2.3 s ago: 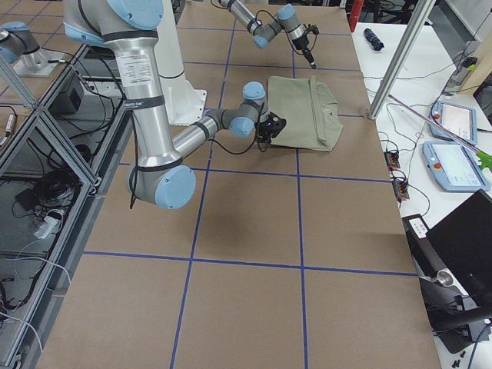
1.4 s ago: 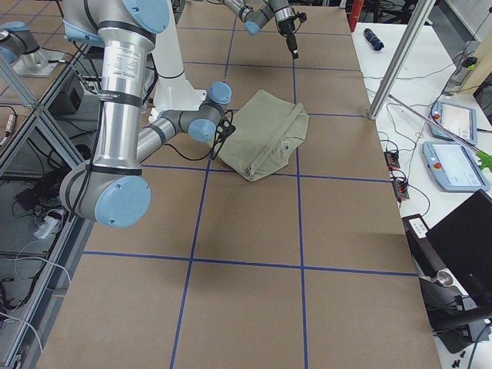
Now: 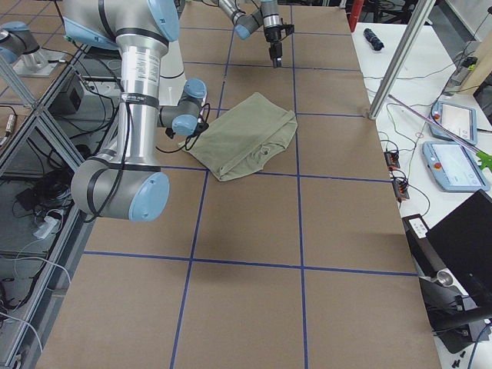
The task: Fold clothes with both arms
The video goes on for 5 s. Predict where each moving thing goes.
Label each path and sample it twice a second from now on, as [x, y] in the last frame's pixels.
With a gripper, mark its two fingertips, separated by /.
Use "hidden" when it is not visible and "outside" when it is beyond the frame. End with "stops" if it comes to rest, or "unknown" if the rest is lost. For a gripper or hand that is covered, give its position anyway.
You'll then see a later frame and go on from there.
olive green shirt: [244, 136] [244, 136] [244, 136] [244, 136] [244, 136] [244, 136] [244, 136] [246, 135] [255, 130] [267, 124] [286, 116]
robot's left gripper: [276, 70]/[279, 68] [263, 83]/[267, 84] [257, 89]/[261, 91] [253, 92]/[257, 94] [252, 94]/[255, 96] [253, 94]/[256, 96] [254, 95]/[257, 96] [256, 95]/[256, 96] [262, 92]/[262, 92] [294, 84]/[294, 84] [327, 84]/[328, 84]
robot's right gripper: [188, 129]/[173, 137] [237, 124]/[221, 135] [253, 127]/[238, 138] stops

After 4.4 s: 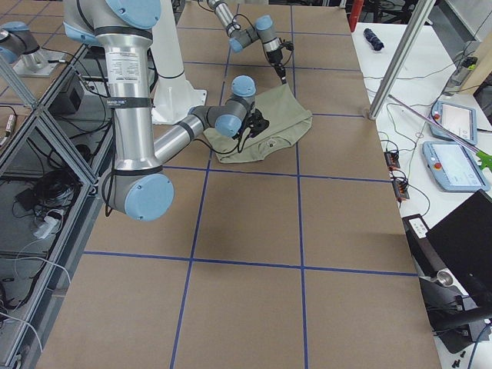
olive green shirt: [263, 126] [282, 118] [288, 115] stops
robot's left gripper: [285, 84]/[285, 85] [324, 84]/[324, 84] [331, 86]/[332, 86] [320, 79]/[324, 80] [308, 71]/[311, 72] stops
robot's right gripper: [255, 128]/[239, 139] [256, 127]/[240, 138] [260, 121]/[245, 133] [264, 116]/[252, 130] [253, 113]/[248, 127] [245, 116]/[249, 126] [245, 118]/[252, 127] [244, 121]/[251, 130] [242, 122]/[249, 131] [243, 127]/[250, 135] [241, 139]/[250, 148]

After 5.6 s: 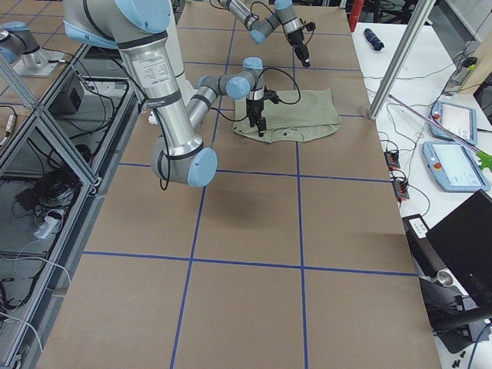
robot's left gripper: [306, 68]/[308, 68] [302, 64]/[305, 64] [302, 63]/[304, 63] [302, 63]/[304, 63] [302, 62]/[304, 62] [300, 61]/[303, 61] [298, 58]/[300, 57] stops
robot's right gripper: [253, 127]/[261, 136] [266, 120]/[274, 128] [273, 124]/[281, 132] [282, 137]/[291, 146] [287, 135]/[296, 144] [298, 120]/[305, 130] [296, 114]/[299, 125] [278, 115]/[274, 128] [261, 116]/[251, 128] [254, 122]/[242, 133] [250, 126]/[239, 136]

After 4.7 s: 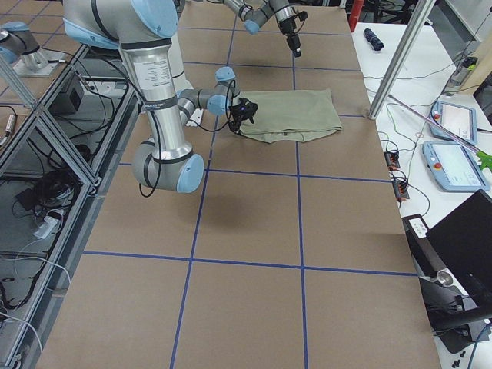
robot's left gripper: [298, 58]/[300, 58] [298, 58]/[300, 57] [298, 58]/[300, 57] [298, 58]/[300, 57] [291, 58]/[294, 57] [260, 71]/[264, 70] [239, 83]/[244, 84] [232, 87]/[236, 89] [230, 89]/[233, 91] stops
robot's right gripper: [252, 124]/[240, 135] [249, 127]/[239, 136] [245, 132]/[241, 135] [243, 132]/[242, 132] [237, 125]/[236, 126] [230, 123]/[230, 124] stops

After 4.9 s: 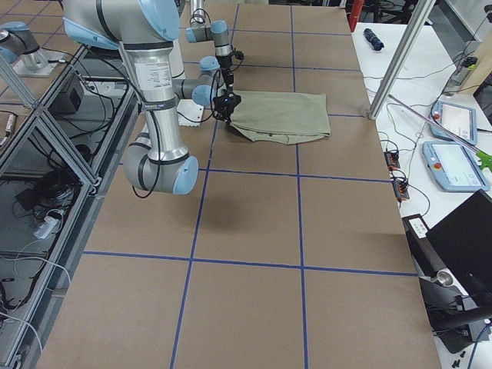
olive green shirt: [279, 116] [277, 115] [275, 115] [268, 113] [263, 112] [267, 112] [272, 112] [278, 112] stops
robot's left gripper: [229, 91]/[231, 92] [230, 91]/[230, 92] [229, 89]/[229, 89] [217, 82]/[217, 82] [209, 75]/[209, 75] [234, 67]/[234, 67] [265, 67]/[265, 67] [281, 71]/[281, 71] [290, 76]/[290, 76] [310, 76]/[312, 77] [313, 72]/[315, 74]
robot's right gripper: [229, 123]/[229, 124] [229, 123]/[229, 124] [228, 121]/[228, 122] [221, 117]/[220, 118] [215, 111]/[215, 112] [237, 106]/[236, 107] [268, 111]/[267, 111] [289, 117]/[288, 117] [297, 122]/[296, 123] [318, 128]/[313, 137] [330, 133]/[323, 149]

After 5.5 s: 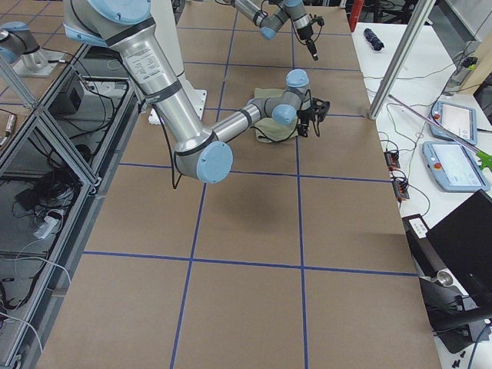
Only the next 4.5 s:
robot's left gripper: [315, 60]/[317, 62] [319, 52]/[320, 53] [319, 51]/[321, 52] [320, 51]/[321, 52] [319, 46]/[320, 48] [319, 26]/[318, 29] [317, 6]/[316, 9] outside outside outside
robot's right gripper: [314, 122]/[307, 137] [285, 118]/[282, 122] [286, 121]/[286, 121] [316, 125]/[316, 125] [334, 138]/[334, 138] [343, 174]/[343, 174] [333, 217]/[333, 217] [325, 217]/[326, 223] [321, 207]/[324, 227] [319, 207]/[322, 230]

